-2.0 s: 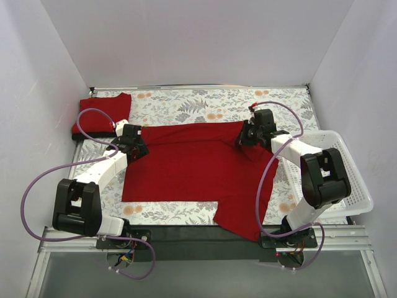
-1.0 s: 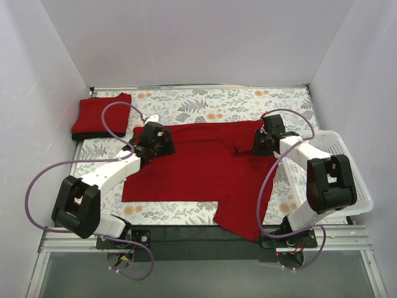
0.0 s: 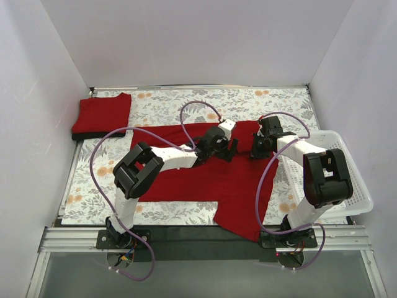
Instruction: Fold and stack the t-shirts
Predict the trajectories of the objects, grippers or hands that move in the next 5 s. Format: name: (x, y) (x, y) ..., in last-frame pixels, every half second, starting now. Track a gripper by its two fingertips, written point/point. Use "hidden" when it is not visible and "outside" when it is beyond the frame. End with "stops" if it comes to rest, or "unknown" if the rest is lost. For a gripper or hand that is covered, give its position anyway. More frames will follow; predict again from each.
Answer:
robot's left gripper: (222, 146)/(235, 153) (225, 149)/(237, 157) (225, 149)/(237, 156) (227, 148)/(236, 154) (229, 147)/(237, 153) (233, 150)/(236, 152) (232, 149)/(233, 151) (228, 149)/(229, 151) (225, 146)/(232, 159) (211, 144)/(224, 159) (173, 132)/(187, 135)
robot's right gripper: (250, 157)/(250, 157) (250, 157)/(255, 157) (251, 158)/(252, 158) (251, 157)/(253, 157) (250, 156)/(252, 157) (251, 156)/(252, 157) (252, 152)/(253, 152) (260, 154)/(261, 155) (263, 162)/(266, 162) (261, 142)/(266, 143) (255, 136)/(260, 137)

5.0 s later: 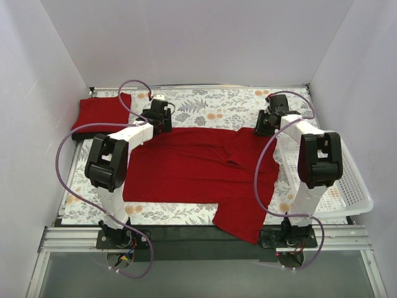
red t-shirt: (207, 171) (206, 164) (205, 159) (205, 159) (205, 159) (205, 159) (205, 159) (205, 159) (205, 159) (207, 158) (207, 155)
robot's left gripper: (153, 128)/(166, 127) (144, 126)/(155, 122) (144, 122)/(159, 115) (131, 116)/(148, 105) (125, 180)/(139, 168) (122, 189)/(132, 177) (127, 185)/(129, 183) (130, 185)/(132, 183) (130, 184)/(132, 182) (128, 182)/(129, 180) (126, 171)/(128, 169)
robot's right gripper: (253, 134)/(258, 135) (255, 124)/(261, 125) (259, 116)/(267, 118) (259, 115)/(270, 116) (254, 170)/(265, 170) (255, 173)/(266, 173) (258, 177)/(269, 177) (261, 190)/(270, 191) (263, 190)/(265, 191) (266, 188)/(267, 188) (268, 176)/(269, 176)

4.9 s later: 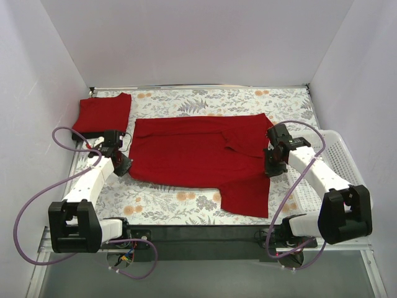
red t-shirt: (207, 156) (207, 150) (207, 147) (207, 147) (207, 147) (207, 147) (207, 147) (207, 147) (206, 145) (204, 143) (203, 142)
robot's left gripper: (126, 171)/(128, 169) (124, 164)/(126, 162) (126, 159)/(128, 158) (128, 157)/(130, 155) (126, 151)/(131, 143) (132, 142)/(143, 128) (196, 169)/(213, 164) (216, 182)/(230, 181) (223, 180)/(225, 180) (223, 146)/(224, 145) (220, 144)/(223, 143)
robot's right gripper: (268, 176)/(269, 176) (268, 165)/(269, 165) (268, 159)/(269, 159) (267, 159)/(268, 159) (263, 152)/(268, 152) (256, 158)/(266, 159) (256, 184)/(265, 186) (257, 190)/(264, 192) (258, 185)/(259, 185) (252, 148)/(253, 148) (250, 136)/(251, 136)

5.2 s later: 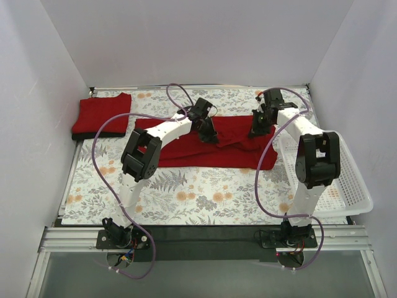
robot's left gripper: (217, 143)/(220, 142) (218, 138)/(221, 137) (213, 136)/(217, 134) (201, 137)/(216, 128) (142, 138)/(156, 124) (130, 160)/(142, 146) (128, 160)/(140, 146) (127, 160)/(140, 146) (133, 157)/(142, 146) (133, 161)/(142, 152) (129, 164)/(139, 153)
robot's right gripper: (249, 136)/(250, 136) (247, 125)/(249, 126) (245, 126)/(248, 127) (245, 121)/(253, 122) (211, 132)/(220, 127) (185, 158)/(191, 143) (185, 149)/(191, 134) (191, 135)/(201, 124) (235, 140)/(247, 140) (255, 165)/(262, 166) (261, 164)/(269, 165)

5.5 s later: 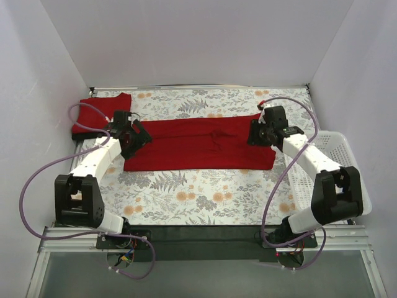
red t-shirt: (202, 144) (202, 144) (202, 144) (202, 144) (202, 144) (202, 143) (200, 140) (199, 137) stops
robot's left gripper: (136, 154)/(150, 142) (146, 157)/(163, 149) (141, 161)/(158, 153) (141, 160)/(158, 152) (141, 160)/(158, 152) (139, 160)/(156, 152) (133, 152)/(147, 141) (135, 156)/(147, 144) (148, 172)/(158, 158) (156, 177)/(168, 163) (143, 148)/(153, 142)
robot's right gripper: (247, 142)/(256, 142) (239, 118)/(244, 117) (239, 122)/(243, 121) (239, 122)/(240, 122) (243, 116)/(244, 116) (246, 122)/(254, 121) (245, 149)/(255, 150) (242, 156)/(252, 157) (241, 124)/(251, 123) (248, 125)/(258, 123) (190, 160)/(196, 155)

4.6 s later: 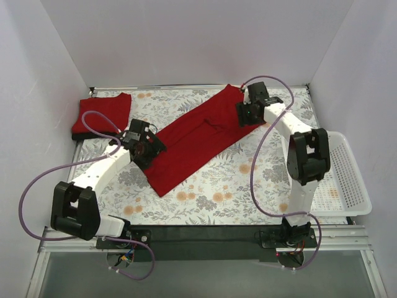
red t-shirt: (198, 137) (198, 137) (198, 140) (198, 147) (198, 147) (198, 147) (198, 147) (198, 147) (198, 148) (198, 146) (200, 143)
robot's left gripper: (152, 164)/(164, 151) (144, 151)/(153, 145) (142, 161)/(152, 154) (129, 165)/(142, 153) (126, 182)/(140, 170) (126, 178)/(140, 166) (129, 174)/(141, 165) (130, 174)/(141, 166) (137, 170)/(139, 169) (129, 175)/(131, 174) (137, 144)/(139, 143)
robot's right gripper: (239, 127)/(250, 124) (188, 166)/(194, 161) (196, 177)/(201, 170) (188, 191)/(194, 179) (174, 216)/(177, 201) (169, 214)/(172, 199) (170, 216)/(173, 203) (171, 213)/(172, 207) (172, 210)/(172, 209) (165, 218)/(165, 217) (182, 181)/(182, 180)

